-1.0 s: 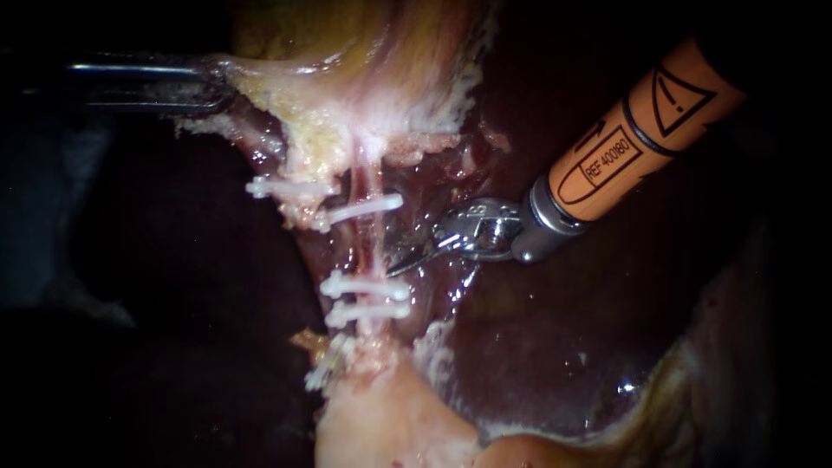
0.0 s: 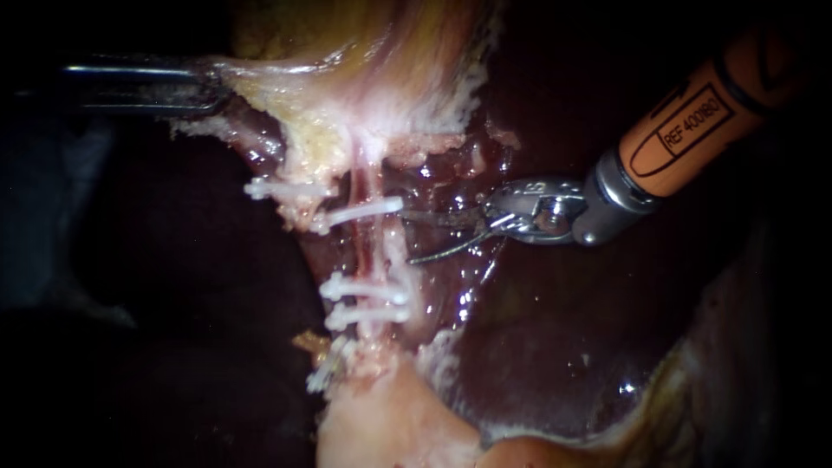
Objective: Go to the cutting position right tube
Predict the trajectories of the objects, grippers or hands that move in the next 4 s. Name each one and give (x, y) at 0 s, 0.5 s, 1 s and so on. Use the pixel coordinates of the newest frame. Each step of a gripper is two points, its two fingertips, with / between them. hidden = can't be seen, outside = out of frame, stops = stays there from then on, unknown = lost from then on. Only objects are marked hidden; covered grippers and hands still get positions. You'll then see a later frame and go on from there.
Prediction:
pink tube with white clips: (369, 252) (369, 252) (369, 252) (369, 252) (369, 252) (368, 253) (363, 256) (356, 265) (352, 274)
right gripper: (399, 214)/(408, 263) (402, 224)/(411, 277) (398, 234)/(409, 290) (390, 235)/(401, 291) (373, 228)/(376, 280) (344, 232)/(345, 283) (299, 241)/(302, 294) (276, 261)/(281, 317) (259, 266)/(268, 328)

